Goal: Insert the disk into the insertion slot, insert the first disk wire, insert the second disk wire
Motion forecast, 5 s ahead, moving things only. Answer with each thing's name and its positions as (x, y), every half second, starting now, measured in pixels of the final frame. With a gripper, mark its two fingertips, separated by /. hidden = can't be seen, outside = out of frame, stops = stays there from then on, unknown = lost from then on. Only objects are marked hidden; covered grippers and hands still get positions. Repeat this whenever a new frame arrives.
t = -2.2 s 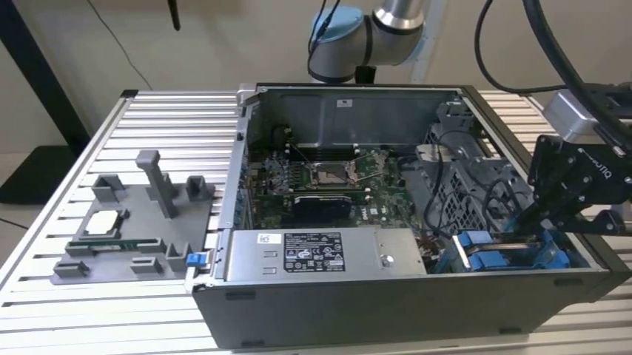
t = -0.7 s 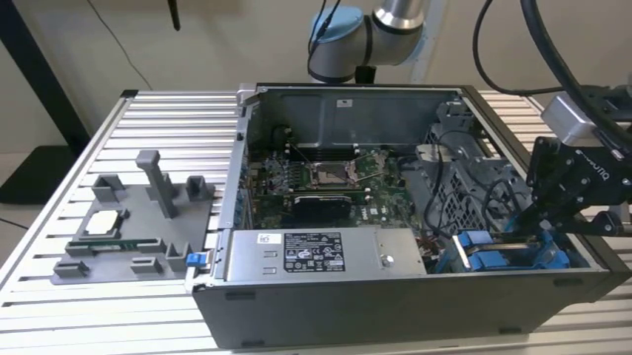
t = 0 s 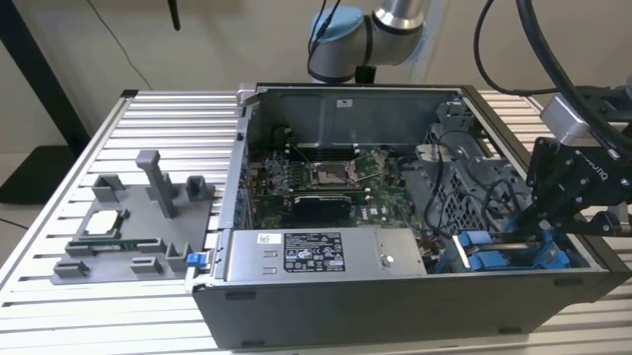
gripper: (526, 226)/(526, 226) (526, 228)/(526, 228) (515, 196)/(550, 255) (518, 192)/(554, 252) (526, 180)/(564, 240) (534, 168)/(576, 228) (534, 161)/(575, 220) (536, 157)/(577, 214) (539, 162)/(581, 219) (540, 167)/(583, 223) (538, 170)/(581, 226)

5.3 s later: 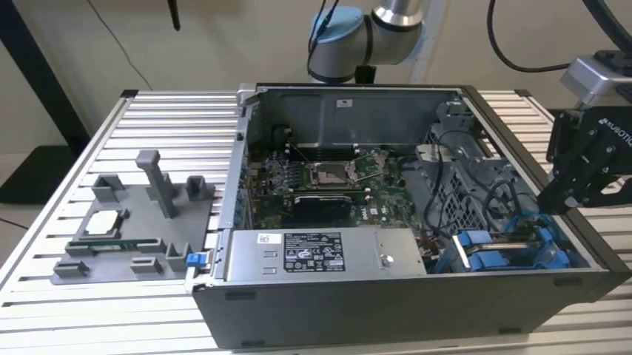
gripper: (537, 172)/(579, 228) (549, 205)/(549, 205) (550, 206)/(550, 206) (550, 207)/(550, 207) (555, 199)/(555, 199) (549, 194)/(549, 194) (540, 189)/(540, 189) (526, 189)/(526, 189) (515, 193)/(515, 193) (517, 204)/(517, 204) (519, 216)/(519, 216)

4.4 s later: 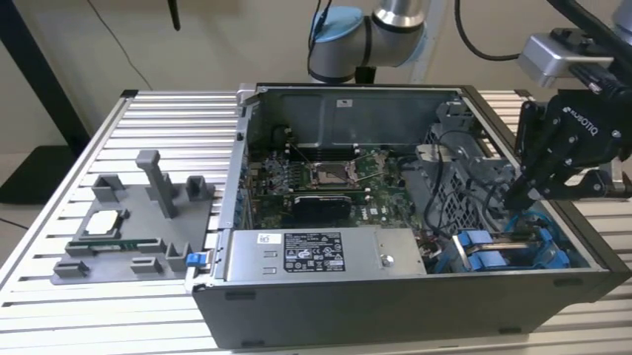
gripper: (517, 202)/(517, 202) (518, 214)/(518, 214) (519, 222)/(519, 222) stops

